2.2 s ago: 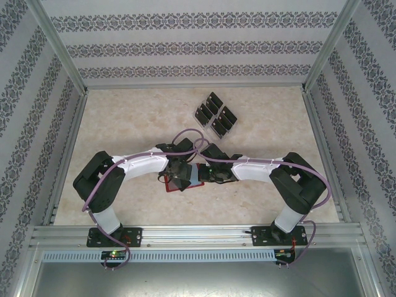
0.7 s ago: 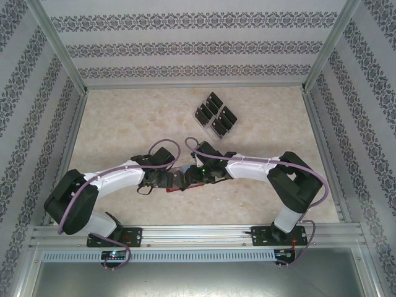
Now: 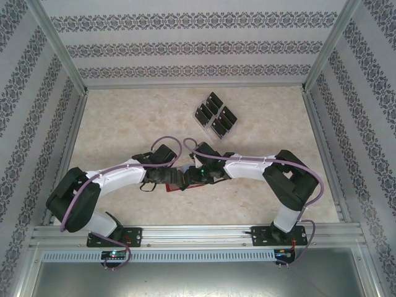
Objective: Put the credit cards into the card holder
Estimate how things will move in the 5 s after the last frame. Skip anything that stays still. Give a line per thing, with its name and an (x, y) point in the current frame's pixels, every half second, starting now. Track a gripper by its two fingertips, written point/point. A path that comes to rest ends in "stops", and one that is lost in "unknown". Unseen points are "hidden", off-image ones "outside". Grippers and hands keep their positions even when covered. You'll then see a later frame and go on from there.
black credit card: (218, 128) (218, 128) (217, 128) (215, 127) (214, 127) (209, 143) (203, 159) (203, 160) (209, 146) (215, 131) (218, 132)
robot's left gripper: (154, 177)/(171, 177) (155, 178)/(172, 178) (155, 178)/(172, 178) (153, 176)/(172, 176) (154, 168)/(174, 167) (155, 169)/(175, 167) (158, 169)/(178, 168) (161, 170)/(181, 170) (172, 171)/(192, 173) (169, 167)/(189, 168) (159, 164)/(180, 163)
robot's right gripper: (186, 181)/(192, 181) (188, 180)/(188, 180) (195, 175)/(196, 175) (203, 164)/(203, 164) (219, 130)/(220, 130) (223, 127)/(223, 127) (209, 165)/(209, 165) (208, 169)/(208, 169) (216, 165)/(216, 165) (219, 124)/(219, 124) (218, 133)/(219, 133)

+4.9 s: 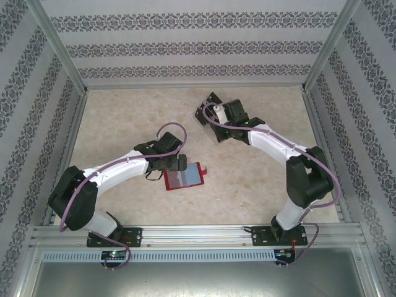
red card holder: (184, 176) (184, 176) (184, 176) (184, 176) (184, 177) (184, 177) (184, 177) (183, 177) (181, 176) (177, 175) (176, 175)
robot's left gripper: (160, 164)/(181, 163) (158, 166)/(179, 165) (158, 166)/(179, 165) (158, 167)/(178, 166) (152, 172)/(173, 172) (146, 180)/(167, 180) (147, 180)/(167, 180) (143, 177)/(164, 176) (139, 183)/(160, 181) (135, 178)/(155, 172) (131, 179)/(150, 172)
robot's right gripper: (218, 130)/(218, 129) (219, 132)/(219, 132) (218, 134)/(218, 134) (214, 134)/(223, 131) (196, 161)/(205, 159) (192, 175)/(201, 174) (188, 179)/(198, 178) (185, 179)/(195, 178) (179, 179)/(188, 178) (172, 179)/(181, 178) (170, 178)/(179, 177)

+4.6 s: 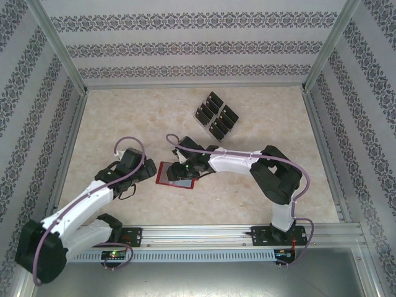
red card holder: (176, 175) (176, 176) (180, 175) (185, 175) (190, 175) (192, 174) (192, 174) (192, 174) (190, 173) stops
robot's left gripper: (130, 174)/(150, 167) (132, 181)/(152, 176) (138, 178)/(158, 173) (149, 173)/(169, 171) (154, 171)/(173, 171) (154, 171)/(173, 171) (154, 171)/(173, 171) (154, 171)/(173, 171) (153, 171)/(172, 169) (151, 170)/(170, 165) (146, 167)/(165, 160)
robot's right gripper: (170, 178)/(179, 177) (174, 179)/(184, 178) (198, 172)/(208, 172) (200, 165)/(209, 165) (196, 169)/(205, 169) (192, 174)/(201, 174) (184, 176)/(193, 176) (180, 178)/(188, 178) (179, 177)/(187, 177) stops

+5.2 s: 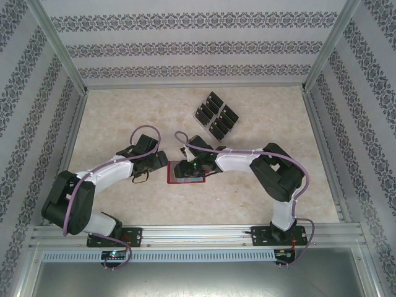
robot's left gripper: (144, 169)/(162, 161) (147, 171)/(164, 162) (143, 171)/(160, 161) (143, 171)/(160, 161) (143, 171)/(160, 161) (143, 171)/(160, 161) (143, 171)/(160, 161) (134, 163)/(151, 152) (134, 162)/(150, 151) (143, 167)/(159, 159) (150, 168)/(168, 161)
robot's right gripper: (176, 175)/(183, 175) (170, 175)/(177, 175) (166, 172)/(175, 171) (177, 166)/(189, 165) (179, 171)/(191, 170) (180, 173)/(192, 173) (176, 170)/(187, 171) (162, 168)/(173, 168) (161, 172)/(172, 171) (175, 177)/(186, 176) (184, 165)/(195, 165)

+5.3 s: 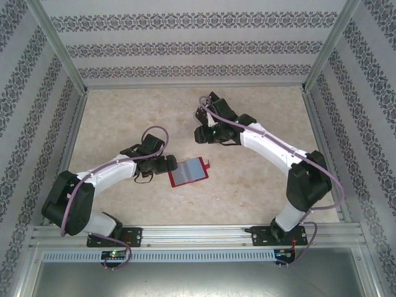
black credit card: hidden (217, 132) (217, 132) (217, 132) (213, 131) (207, 135) (200, 146) (193, 157) (190, 163) (190, 165) (190, 167)
robot's left gripper: (154, 170)/(173, 166) (151, 175)/(170, 170) (151, 175)/(170, 170) (151, 175)/(170, 170) (151, 175)/(170, 170) (152, 173)/(170, 168) (153, 169)/(173, 168) (158, 176)/(177, 176) (152, 177)/(172, 178) stops
robot's right gripper: (197, 138)/(208, 137) (216, 131)/(222, 129) (216, 131)/(222, 129) (217, 133)/(220, 131) (217, 132)/(217, 131) (216, 122)/(216, 122) (208, 147)/(208, 147) (197, 162)/(197, 162) (193, 165)/(194, 165) (194, 168)/(194, 168) (194, 170)/(194, 170)

